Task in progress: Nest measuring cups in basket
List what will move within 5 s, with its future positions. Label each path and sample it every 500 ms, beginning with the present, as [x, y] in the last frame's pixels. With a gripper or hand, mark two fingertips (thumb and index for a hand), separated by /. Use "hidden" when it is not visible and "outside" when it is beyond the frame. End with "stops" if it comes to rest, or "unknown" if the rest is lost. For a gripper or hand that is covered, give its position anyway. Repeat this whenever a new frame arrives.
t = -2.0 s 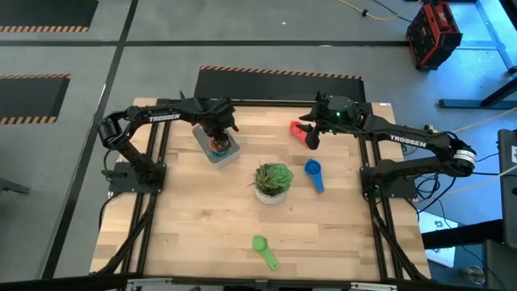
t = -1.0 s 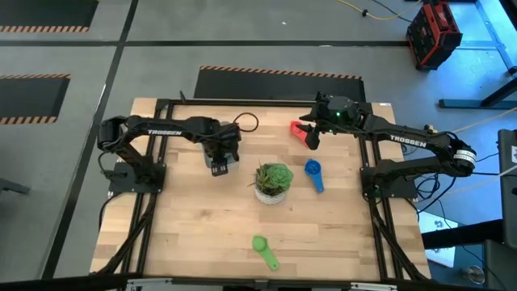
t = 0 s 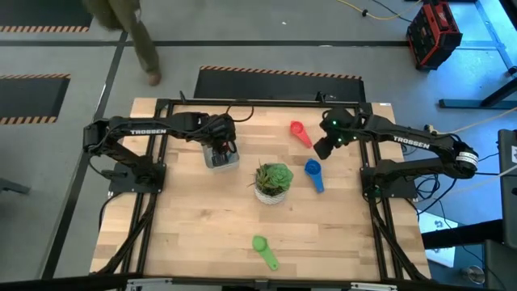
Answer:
blue measuring cup: [314, 174] [314, 174] [314, 174] [314, 174] [314, 173] [314, 172] [310, 161] [304, 144] [295, 116] [284, 96] [281, 84]
hand on the right: outside [32, 6]/[53, 32] [8, 103]/[36, 123] outside outside outside outside outside outside outside outside
robot's left gripper: [226, 140]/[227, 148] [226, 140]/[227, 148] [226, 140]/[228, 148] [226, 140]/[227, 148] [226, 140]/[227, 148] [226, 140]/[228, 148] [226, 140]/[227, 148] [226, 140]/[228, 148] [240, 133]/[243, 141] [256, 121]/[259, 130] [262, 103]/[266, 112]
robot's right gripper: [316, 147]/[321, 142] [316, 155]/[321, 151] [316, 163]/[320, 160] [315, 164]/[319, 161] [316, 163]/[319, 161] [317, 162]/[318, 162] [313, 158]/[313, 158] [305, 140]/[305, 140] [300, 105]/[300, 105] [294, 85]/[294, 85] [290, 73]/[290, 73]

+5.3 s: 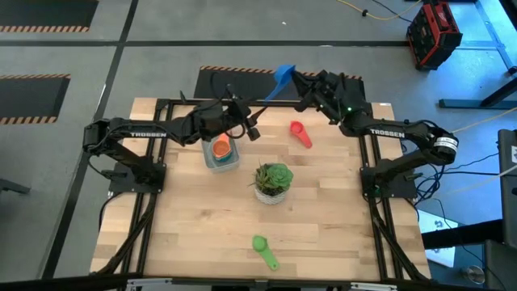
robot's left gripper: [262, 97]/[267, 106] [266, 93]/[271, 103] [266, 91]/[271, 101] [268, 93]/[272, 104] [268, 94]/[272, 102] [270, 98]/[270, 98] [270, 97]/[270, 98] [270, 98]/[270, 98] [269, 95]/[269, 95] stops
robot's right gripper: [292, 71]/[292, 70] [297, 66]/[297, 66] [297, 67]/[297, 67] [295, 70]/[296, 70] [295, 71]/[295, 71] [295, 71]/[295, 71] [295, 72]/[295, 71] [293, 75]/[293, 74] [297, 78]/[296, 76] [296, 87]/[296, 85] [295, 89]/[294, 86]

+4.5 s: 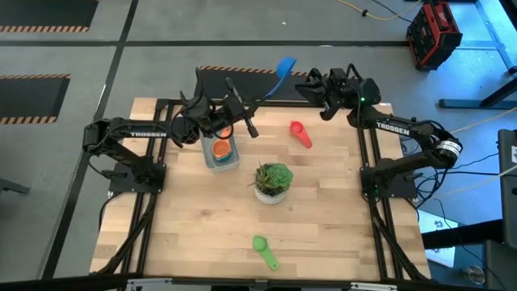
blue measuring cup: [283, 72] [275, 77] [268, 82] [256, 95] [243, 111] [230, 126] [225, 140] [221, 146] stops
robot's left gripper: [269, 95]/[269, 95] [266, 93]/[266, 94] [257, 99]/[257, 100] [241, 106]/[241, 107] [226, 114]/[226, 115] [216, 120]/[216, 121] [214, 133]/[214, 133] [213, 137]/[213, 137] [211, 134]/[211, 134] [209, 134]/[209, 134] [202, 132]/[206, 133]
robot's right gripper: [296, 87]/[296, 85] [295, 89]/[294, 86] [305, 92]/[304, 90] [300, 93]/[300, 91] [298, 97]/[299, 95] [295, 101]/[295, 99] [291, 109]/[290, 107] [288, 114]/[288, 112] stops

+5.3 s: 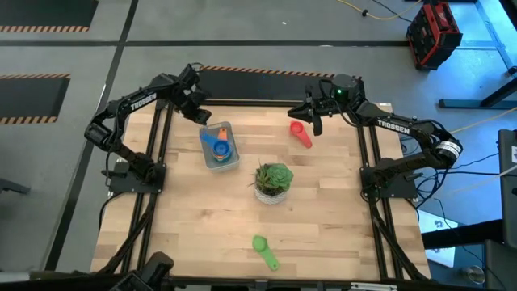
hand on the left: outside outside outside outside outside outside outside outside [21, 246]/[18, 255] [25, 235]/[33, 235] [45, 189]/[56, 187]
hand on the right: outside outside outside outside outside outside outside outside outside [5, 241]/[13, 235] [12, 200]/[20, 197]
robot's left gripper: [203, 123]/[206, 125] [215, 133]/[217, 136] [206, 148]/[208, 152] [206, 146]/[208, 150] [206, 146]/[208, 150] [206, 145]/[208, 150] [217, 137]/[219, 141] [217, 133]/[219, 138] [217, 136]/[219, 140] stops

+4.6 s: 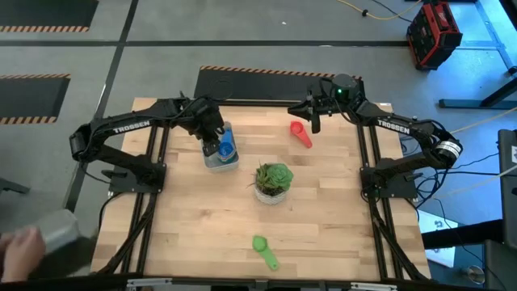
hand on the left: [26, 232]/[37, 230] [50, 178]/[61, 177] [74, 125]/[84, 124] [96, 86]/[104, 86] [105, 107]/[113, 107] [99, 101]/[107, 99] [95, 106]/[102, 106] [58, 82]/[64, 92] [47, 128]/[61, 133] [38, 168]/[58, 168] [33, 182]/[49, 184]
hand on the right: [5, 241]/[13, 235] [14, 189]/[22, 188] [23, 138]/[31, 140] [29, 96]/[36, 101] [19, 91]/[28, 97] [13, 87]/[21, 93] [55, 95]/[63, 98] [58, 61]/[74, 61] [48, 88]/[70, 92] [38, 113]/[63, 119] [25, 122]/[44, 129]
robot's right gripper: [288, 112]/[287, 110] [288, 111]/[287, 109] [287, 111]/[287, 109] [287, 110]/[287, 107] [288, 116]/[287, 113] [291, 118]/[289, 109] [308, 104]/[310, 96] [323, 114]/[328, 108] [316, 117]/[321, 113] [303, 121]/[310, 116] [300, 124]/[306, 119]

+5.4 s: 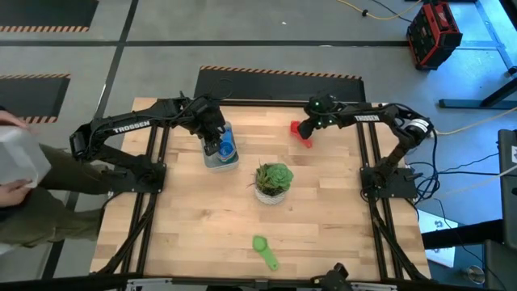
red measuring cup: [301, 133] [302, 135] [301, 134] [300, 130] [299, 126] [290, 123] [283, 130] [279, 137] stops
hand on the left: [31, 180]/[31, 189] [20, 174]/[24, 180] [15, 175]/[21, 179] [14, 180]/[20, 183] [13, 185]/[19, 188] [11, 147]/[22, 146] [16, 127]/[42, 127] [16, 102]/[37, 112] [42, 102]/[62, 106] outside outside
hand on the right: [13, 124]/[28, 129] [16, 121]/[33, 129] [16, 121]/[32, 129] [12, 123]/[27, 128] [8, 125]/[22, 128] [31, 105]/[49, 115] [31, 79]/[53, 84] [48, 71]/[70, 78] [37, 61]/[58, 60] [55, 23]/[70, 20] [57, 23]/[71, 15]
robot's left gripper: [220, 137]/[222, 141] [220, 137]/[222, 141] [220, 137]/[222, 141] [223, 135]/[225, 139] [223, 135]/[225, 139] [232, 128]/[233, 133] [246, 130]/[246, 136] [265, 142]/[263, 148] [269, 144]/[270, 150] [267, 146]/[270, 149] [263, 139]/[267, 142]
robot's right gripper: [299, 127]/[305, 122] [299, 130]/[302, 127] [300, 130]/[300, 129] [299, 130]/[299, 130] [294, 121]/[294, 120] [282, 116]/[282, 116] [273, 128]/[272, 128] [270, 136]/[270, 135] stops

